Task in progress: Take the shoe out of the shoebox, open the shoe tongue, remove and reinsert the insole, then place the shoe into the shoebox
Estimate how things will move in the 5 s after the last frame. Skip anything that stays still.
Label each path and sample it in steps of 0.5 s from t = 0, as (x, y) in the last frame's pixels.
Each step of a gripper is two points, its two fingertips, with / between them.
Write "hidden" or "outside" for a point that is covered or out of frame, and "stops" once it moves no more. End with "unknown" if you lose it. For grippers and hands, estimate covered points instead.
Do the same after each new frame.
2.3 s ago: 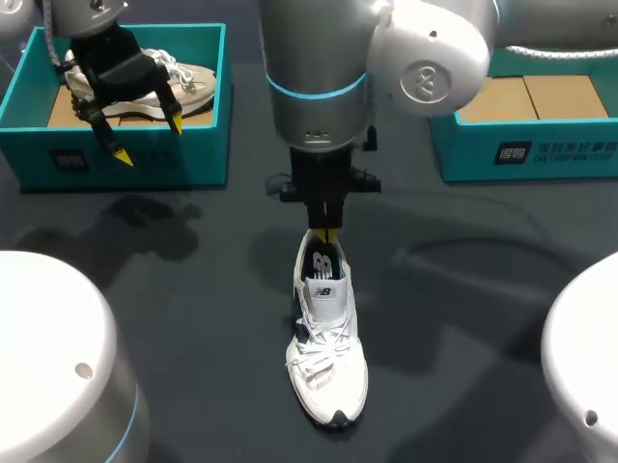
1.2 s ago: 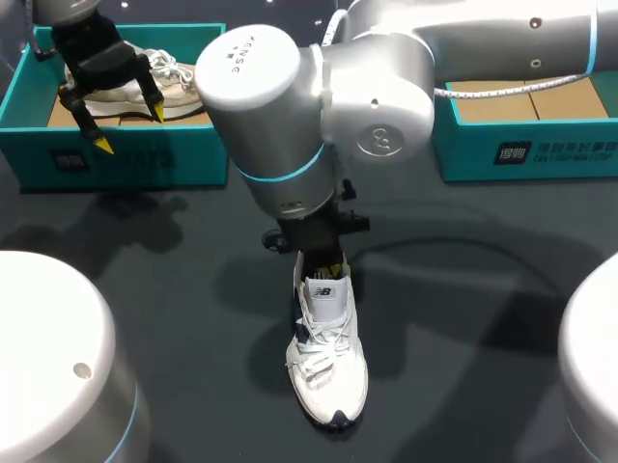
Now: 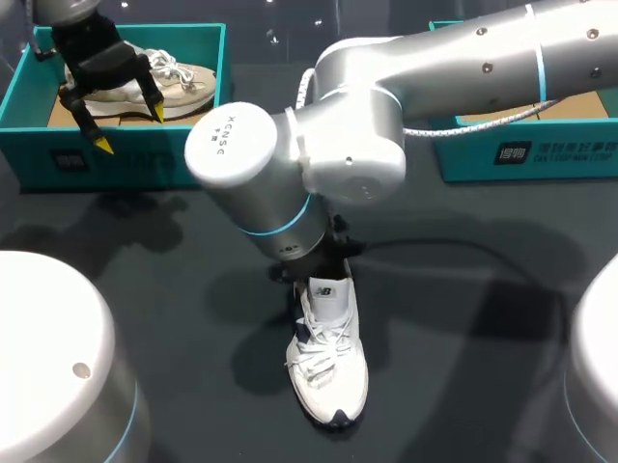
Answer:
robot's right gripper: (335, 289)/(335, 289) (335, 282)/(335, 282) (328, 268)/(328, 268) (329, 287)/(330, 287) (329, 274)/(329, 274) (318, 281)/(327, 280) (308, 285)/(332, 282) (301, 293)/(343, 285) (296, 296)/(352, 287) (295, 300)/(351, 291) (293, 313)/(351, 306)

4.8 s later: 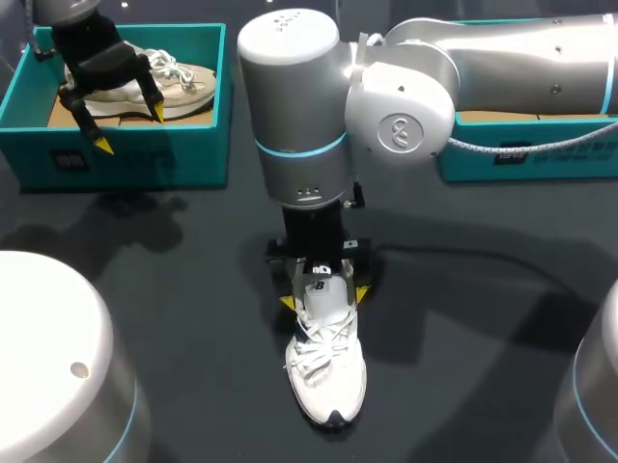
robot's right gripper: (294, 307)/(351, 300) (289, 324)/(349, 318) (302, 329)/(342, 325) (312, 313)/(330, 311) (324, 306)/(338, 304) (321, 292)/(339, 288) (321, 282)/(338, 277) (323, 275)/(346, 264) (308, 264)/(341, 220) (308, 260)/(316, 206) (324, 250)/(322, 200)

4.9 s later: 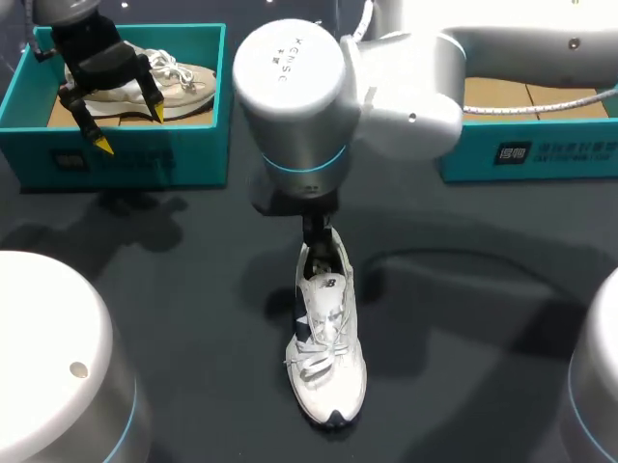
white sneaker with navy trim: (327, 331) (327, 331) (327, 331) (323, 328) (330, 313) (368, 274) (402, 260) (417, 231) (465, 197) (512, 163) (559, 128)
robot's right gripper: (322, 251)/(320, 200) (325, 257)/(324, 210) (324, 261)/(322, 219) (322, 255)/(321, 237) (323, 240)/(323, 235) (359, 191)/(359, 185) (388, 167)/(387, 162) (406, 146)/(406, 140) (461, 73)/(459, 67) (488, 68)/(487, 62) (532, 39)/(530, 34)

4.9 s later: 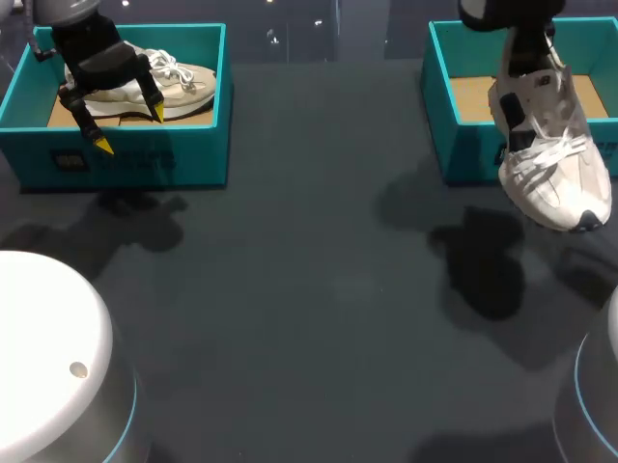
white sneaker with navy trim: (550, 136) (593, 96) (616, 70) (616, 66) (616, 58) (616, 45) (601, 25) (581, 18) (564, 19) (552, 29) (552, 34)
robot's right gripper: (517, 55)/(515, 49) (595, 2)/outside outside outside outside outside outside outside outside outside outside

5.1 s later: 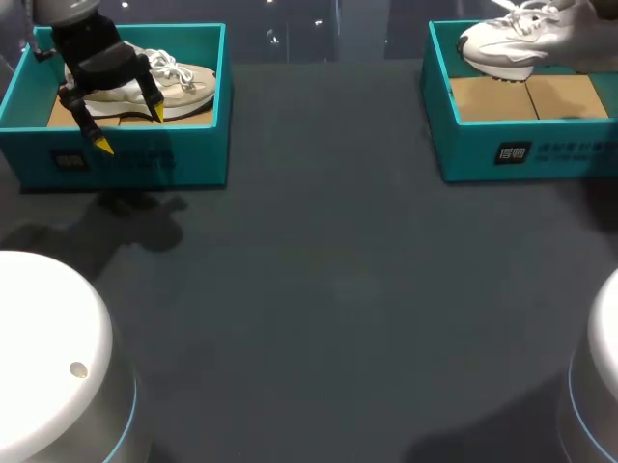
white sneaker with navy trim: (552, 36) (553, 53) (553, 64) (552, 74) (550, 85) (549, 92) (547, 98) (546, 112) (544, 122) stops
robot's right gripper: outside outside outside outside outside outside outside outside outside outside (614, 120)/outside

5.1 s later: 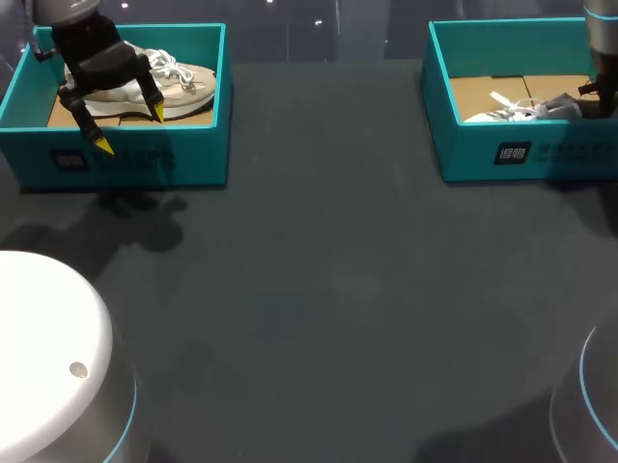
robot's left gripper: (156, 124)/(113, 152) (156, 124)/(113, 152) (156, 124)/(113, 152) (156, 124)/(113, 152) (153, 125)/(109, 152) (119, 80)/(69, 97) (92, 49)/(40, 58) (87, 41)/(36, 48) (77, 41)/(29, 42) (84, 47)/(38, 47) (94, 62)/(50, 62)
robot's right gripper: (614, 120)/outside (609, 113)/outside (603, 83)/outside (605, 66)/outside stops

